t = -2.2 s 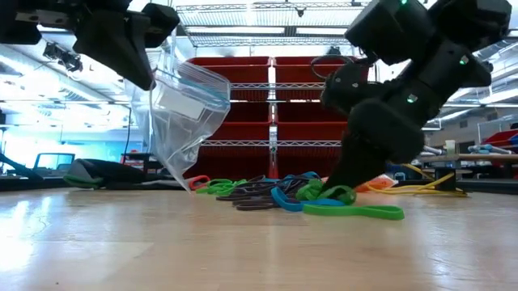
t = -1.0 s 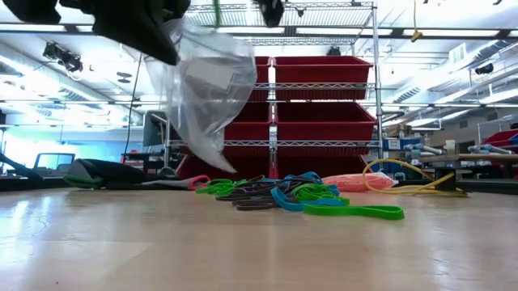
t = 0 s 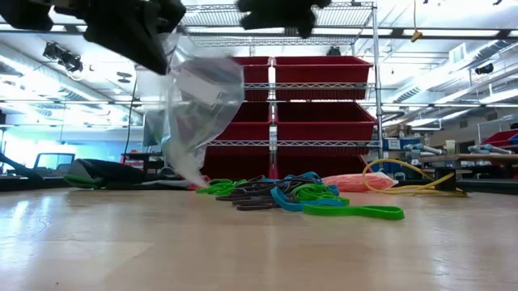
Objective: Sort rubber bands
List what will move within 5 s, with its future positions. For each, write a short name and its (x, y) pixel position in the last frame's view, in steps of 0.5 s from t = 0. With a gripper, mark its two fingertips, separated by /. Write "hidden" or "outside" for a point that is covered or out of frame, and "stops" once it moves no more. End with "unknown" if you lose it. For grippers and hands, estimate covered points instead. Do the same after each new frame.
clear plastic zip bag: (194, 105) (172, 118) (182, 110) (211, 87) (247, 57) (215, 82) (218, 78) (219, 75) (216, 79) (208, 85) (209, 84)
green rubber band: (176, 133) (142, 141) (150, 135) (182, 109) (231, 64) (197, 107) (198, 105) (198, 102) (193, 99) (186, 111) (188, 109)
green rubber band: (354, 211) (354, 211) (354, 211) (356, 209) (361, 204) hidden hidden (227, 25) (219, 99) (212, 115) (214, 113)
robot's left gripper: (167, 72)/(165, 72) (150, 85)/(148, 86) (152, 84)/(150, 84) (194, 34)/(192, 33) outside (195, 36)/(193, 36) (197, 34)/(195, 33) (198, 31)/(197, 31) (199, 31)/(197, 30) (192, 41)/(190, 40) (193, 40)/(191, 39)
robot's right gripper: (242, 9)/(244, 25) (347, 106)/(340, 117) (378, 143)/(364, 149) (360, 225)/(356, 217) (368, 206)/(368, 206) outside (224, 1)/(224, 1) (229, 24)/(230, 27) (250, 5)/(254, 13) (341, 92)/(343, 95) (325, 155)/(328, 157)

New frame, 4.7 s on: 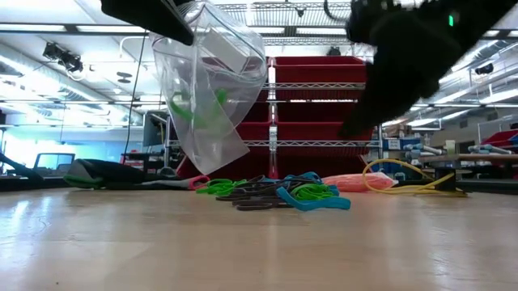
green rubber band: (312, 192) (312, 192) (312, 194) (335, 186) (319, 82) hidden (359, 87) (375, 142) (396, 193) (402, 204) (389, 165)
green rubber band: (308, 192) (308, 192) (306, 193) (319, 189) (302, 96) hidden (343, 108) (358, 157) (369, 193) (371, 199) (372, 199)
robot's left gripper: (193, 40)/(191, 39) (193, 40)/(191, 39) (195, 36)/(194, 35) (196, 35)/(194, 35) (196, 35)/(194, 35) (196, 35)/(194, 35) (196, 35)/(194, 35) (199, 30)/(198, 30) stops
robot's right gripper: (341, 140)/(343, 141) (328, 162)/(330, 164) (303, 188)/(303, 182) (306, 173)/(306, 173) (295, 65)/(295, 65) outside (315, 70)/(315, 70) (355, 155)/(355, 155) (363, 155)/(362, 157) (402, 176)/(400, 180) (401, 220)/(400, 222)

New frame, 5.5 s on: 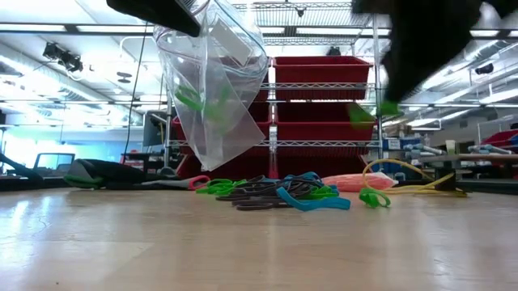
green rubber band: (372, 113) (320, 8) (264, 12) (248, 37) (223, 76) (210, 98) stops
green rubber band: (374, 198) (374, 198) (374, 198) (374, 198) (374, 198) (375, 200) (368, 201) (363, 200) (361, 199) (356, 198) (350, 198)
robot's left gripper: (199, 31)/(197, 30) (199, 30)/(198, 30) (200, 29)/(199, 28) (202, 25)/(201, 25) (202, 26)/(200, 25) (202, 25)/(201, 25) (203, 25)/(201, 24) (202, 25)/(201, 24) (203, 25)/(201, 24) (205, 21)/(203, 20) (205, 21)/(204, 20)
robot's right gripper: (376, 113)/(376, 113) outside (214, 20)/(214, 20) (224, 35)/(224, 35) (241, 25)/(246, 39) (349, 110)/(349, 112) (362, 213)/(362, 211) (300, 42)/(300, 42) (344, 110)/(344, 113) (360, 161)/(353, 163) (349, 226)/(346, 218)

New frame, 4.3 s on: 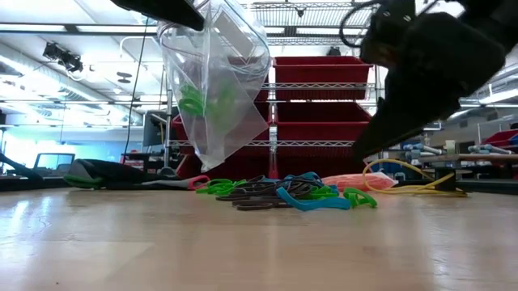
green rubber band: (359, 198) (353, 198) (346, 174) (295, 64) (231, 16) (231, 56) (220, 92) (219, 98) stops
green rubber band: (324, 193) (324, 193) (324, 193) (324, 193) (324, 193) (324, 193) (324, 193) (324, 193) (324, 193) (325, 194) (330, 159)
robot's right gripper: (354, 153)/(353, 157) (370, 209)/(358, 202) (362, 207)/(362, 207) (266, 0)/(266, 0) (205, 27)/(206, 28) outside/(225, 11) outside/(257, 11) (336, 62)/(338, 66) (315, 116)/(318, 121) (321, 186)/(323, 185) (327, 159)/(327, 159)

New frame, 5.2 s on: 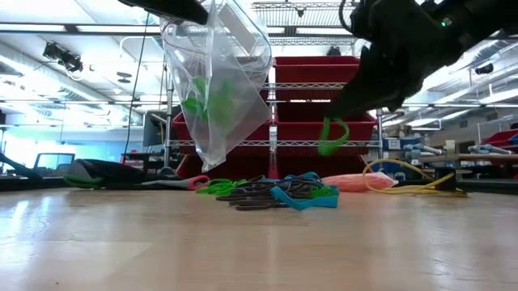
clear plastic zip bag: (218, 76) (219, 74) (221, 74) (226, 68) (228, 66) (226, 68) stops
green rubber band: (212, 96) (215, 95) (216, 93) (217, 89) stops
green rubber band: (220, 97) (223, 95) (224, 94) (224, 89) stops
green rubber band: (333, 136) (295, 23) (240, 11) (244, 26) (246, 39) (246, 47) (245, 55) stops
robot's left gripper: (207, 17)/(206, 17) (209, 15)/(207, 14) (210, 13)/(208, 12) (212, 9)/(211, 8) stops
robot's right gripper: (326, 115)/(326, 115) outside (219, 1)/(219, 1) (238, 4)/(238, 4) (237, 4)/(239, 12) outside (319, 33)/(321, 43) (334, 183)/(337, 179) (333, 203)/(337, 200) (329, 203)/(335, 199) (332, 203)/(332, 203)

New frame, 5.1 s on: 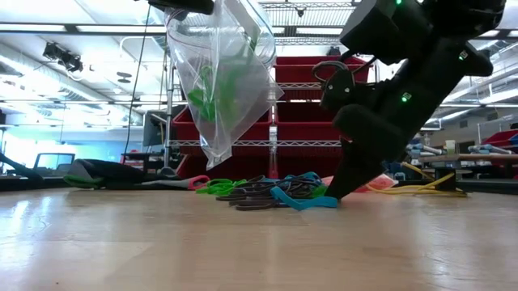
clear plastic zip bag: (223, 70) (224, 70) (224, 70) (227, 66) (232, 59) (233, 52) (230, 46) (230, 41) (244, 42) stops
green rubber band: (203, 99) (203, 98) (204, 98) (208, 94) (215, 86) (215, 83) (211, 79) (213, 76) (228, 77) stops
green rubber band: (226, 103) (226, 102) (227, 102) (230, 98) (235, 90) (234, 86) (227, 82) (226, 81) (242, 85) (240, 83) (239, 82)
green rubber band: (218, 89) (218, 89) (219, 88) (221, 84) (226, 75) (225, 69) (219, 62) (217, 59) (231, 69) (231, 65) (230, 63)
green rubber band: (226, 90) (226, 89) (227, 89) (230, 85) (237, 77) (236, 75) (232, 75) (232, 76) (245, 77) (242, 73) (239, 71)
green rubber band: (244, 57) (244, 57) (244, 55) (247, 51) (253, 42) (254, 40) (252, 44) (251, 50) (249, 61) (246, 58) (244, 58)
green rubber band: (322, 192) (323, 127) (325, 66) hidden hidden (231, 16) (255, 15) (273, 18) (266, 37) (244, 50) (234, 56)
robot's left gripper: (213, 7)/(212, 6) (214, 5)/(213, 4) (214, 5)/(213, 4) (215, 4)/(214, 3) outside outside outside outside outside outside outside
robot's right gripper: (333, 203)/(333, 203) (342, 80)/(342, 80) outside outside outside outside outside (273, 33)/(272, 40) outside/(257, 1) outside (418, 65)/(409, 68)

